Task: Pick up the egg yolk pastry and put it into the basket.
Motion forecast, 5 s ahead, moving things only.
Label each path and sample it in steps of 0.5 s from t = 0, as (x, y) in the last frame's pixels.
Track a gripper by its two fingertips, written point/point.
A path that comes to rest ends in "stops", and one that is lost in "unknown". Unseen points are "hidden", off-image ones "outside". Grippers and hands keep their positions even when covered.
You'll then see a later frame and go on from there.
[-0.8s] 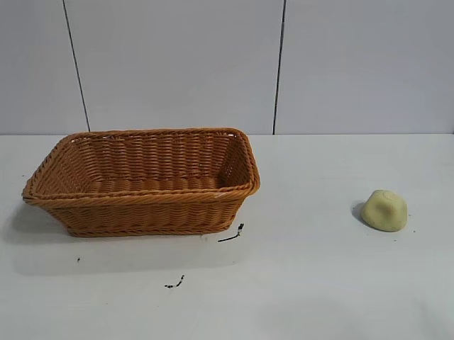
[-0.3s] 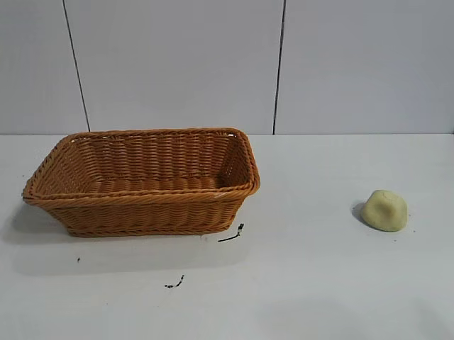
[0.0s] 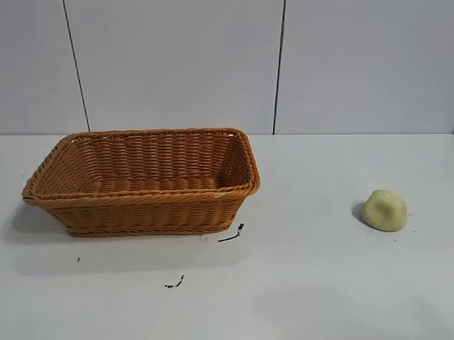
pale yellow egg yolk pastry: (384, 210) (384, 210) (384, 210) (384, 210) (385, 210) (386, 209) (390, 168) (392, 86) (293, 59) (236, 77) (205, 125)
black robot gripper: outside outside outside outside (361, 204)/(422, 199) (371, 210)/(411, 201) (379, 173)/(408, 161) (381, 92)/(411, 77) (283, 65)/(311, 48) (222, 76)/(256, 59) (185, 113)/(231, 95)

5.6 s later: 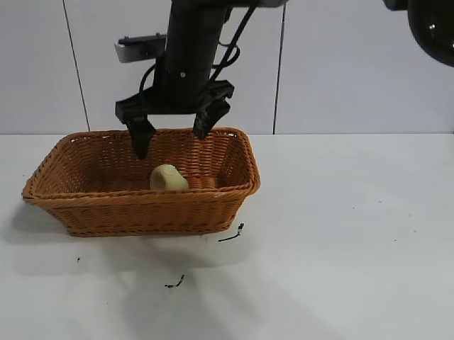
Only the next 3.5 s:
black robot gripper: (141, 158)/(200, 139) (235, 114)/(294, 103) (328, 70)/(388, 67) (349, 24)/(408, 31) (348, 0)/(406, 12) outside outside outside

